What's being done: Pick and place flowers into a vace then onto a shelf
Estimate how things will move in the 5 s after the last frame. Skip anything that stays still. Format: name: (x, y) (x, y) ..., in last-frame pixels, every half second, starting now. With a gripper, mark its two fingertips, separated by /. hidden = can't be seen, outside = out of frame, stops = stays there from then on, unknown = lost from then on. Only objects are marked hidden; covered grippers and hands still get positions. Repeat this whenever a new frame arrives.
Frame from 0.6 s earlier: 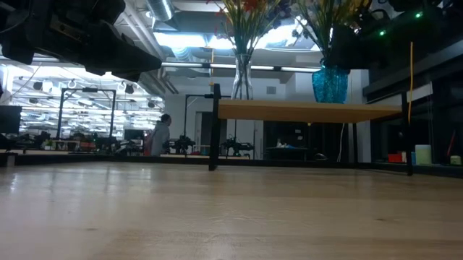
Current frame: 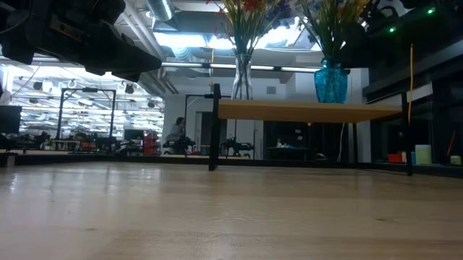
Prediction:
robot's left gripper: (159, 64)/(159, 63) (159, 64)/(159, 64) (159, 65)/(159, 64) (160, 47)/(160, 47) (138, 48)/(138, 48) (128, 60)/(127, 60) (121, 61)/(121, 61) (123, 64)/(123, 64) stops
robot's right gripper: (331, 63)/(341, 66) (330, 60)/(339, 65) (340, 52)/(347, 57) (349, 49)/(349, 49) (333, 42)/(333, 42) (323, 49)/(323, 50) (311, 65)/(311, 65) (331, 53)/(331, 53) (343, 72)/(342, 73) (343, 73)/(342, 73) (373, 65)/(371, 66)

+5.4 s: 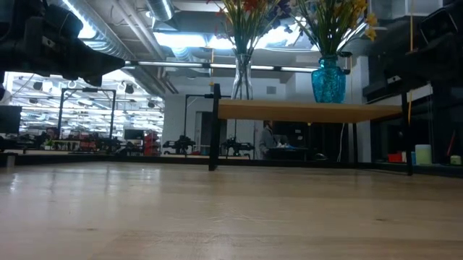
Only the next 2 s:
robot's right gripper: (390, 64)/(387, 65) (391, 59)/(388, 60) (395, 37)/(392, 39) stops

